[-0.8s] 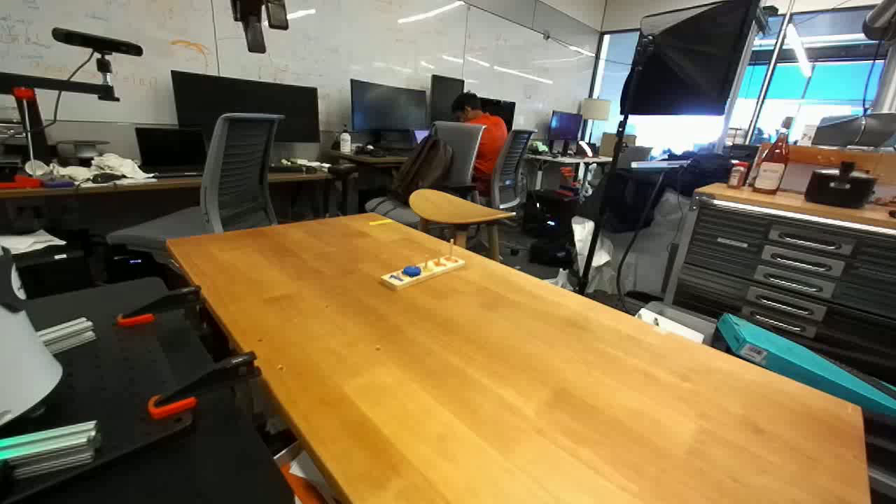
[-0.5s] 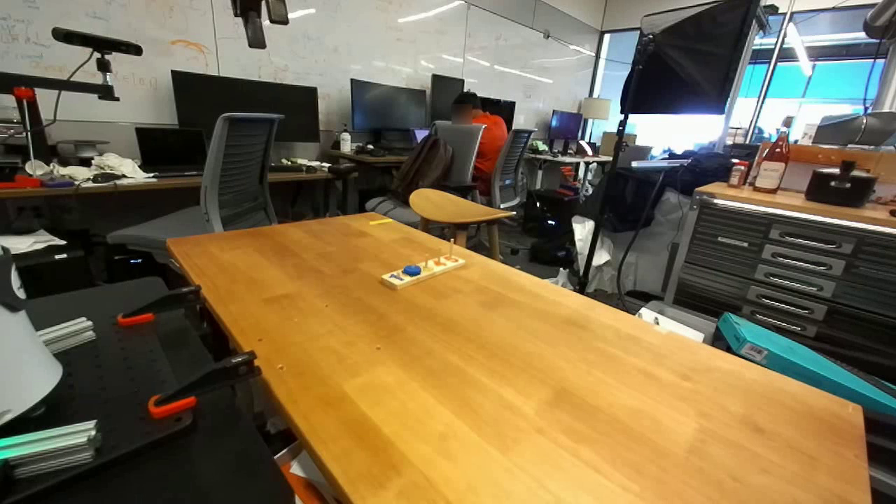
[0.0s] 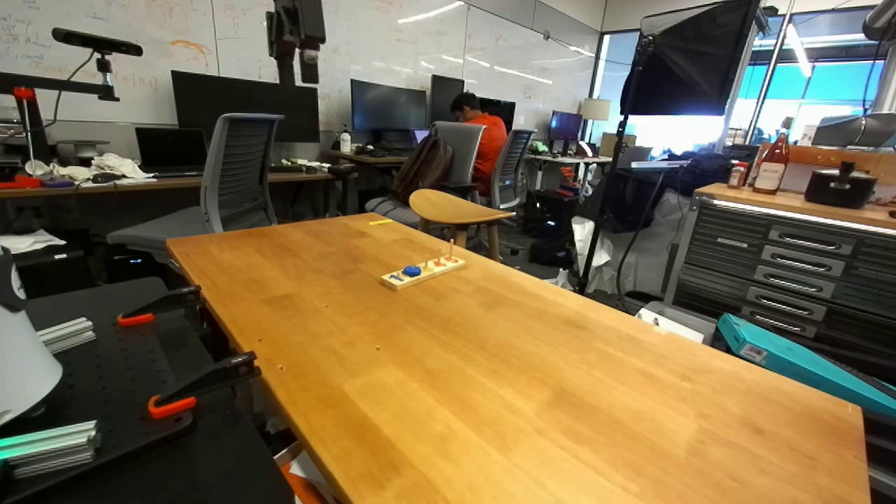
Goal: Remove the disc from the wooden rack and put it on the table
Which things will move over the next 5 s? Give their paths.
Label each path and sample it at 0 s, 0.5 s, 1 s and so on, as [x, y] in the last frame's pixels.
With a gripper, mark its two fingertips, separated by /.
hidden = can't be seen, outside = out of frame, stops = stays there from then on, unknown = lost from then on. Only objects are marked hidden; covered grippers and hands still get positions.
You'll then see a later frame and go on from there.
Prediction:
blue disc: [412, 270] [412, 270] [412, 270] [412, 270] [412, 270] [412, 270] [413, 270] [420, 269] [432, 253] [448, 264] [453, 300]
gripper: [310, 81]/[289, 87] [376, 166]/[357, 159] [383, 185]/[365, 176] [394, 240]/[379, 227] [406, 262]/[393, 249] [416, 269]/[404, 256] [415, 277]/[406, 266] [421, 273]/[415, 267] [430, 261]/[424, 256] [453, 261]/[449, 256] [449, 317]/[446, 311]

